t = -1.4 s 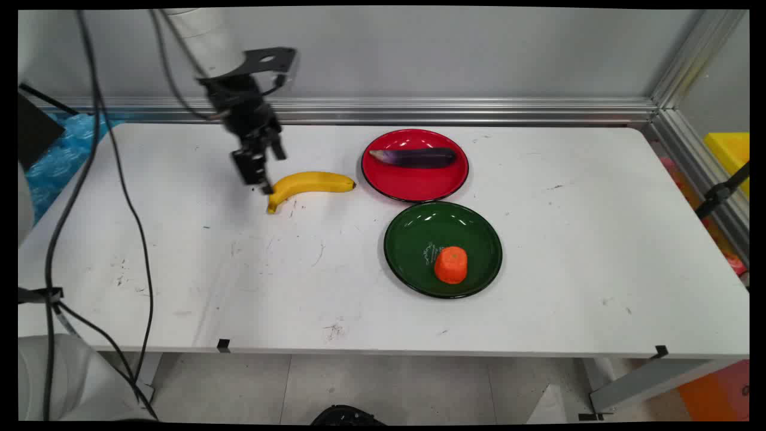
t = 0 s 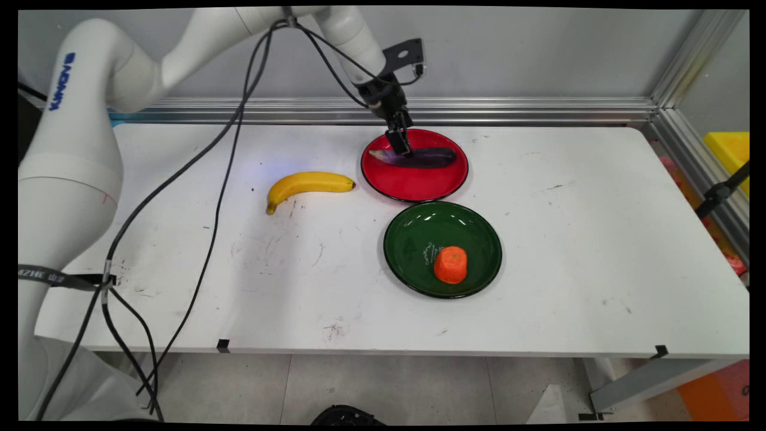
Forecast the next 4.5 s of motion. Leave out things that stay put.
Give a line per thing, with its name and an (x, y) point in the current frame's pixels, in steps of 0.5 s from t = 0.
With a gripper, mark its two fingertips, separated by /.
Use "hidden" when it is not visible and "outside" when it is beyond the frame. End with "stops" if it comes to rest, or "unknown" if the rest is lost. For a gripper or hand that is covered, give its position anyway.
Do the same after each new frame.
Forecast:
purple eggplant: (415, 158) (416, 154) (416, 151) (417, 148) (424, 162) (432, 175) (438, 189) (438, 209) (439, 219) (443, 224)
robot gripper: (401, 156)/(408, 147) (407, 155)/(413, 146) (414, 154)/(417, 144) (421, 154)/(422, 143) (427, 168)/(429, 157) (434, 183)/(436, 170) (440, 198)/(442, 185) (443, 218)/(445, 204) (443, 229)/(446, 216) (444, 233)/(446, 220)

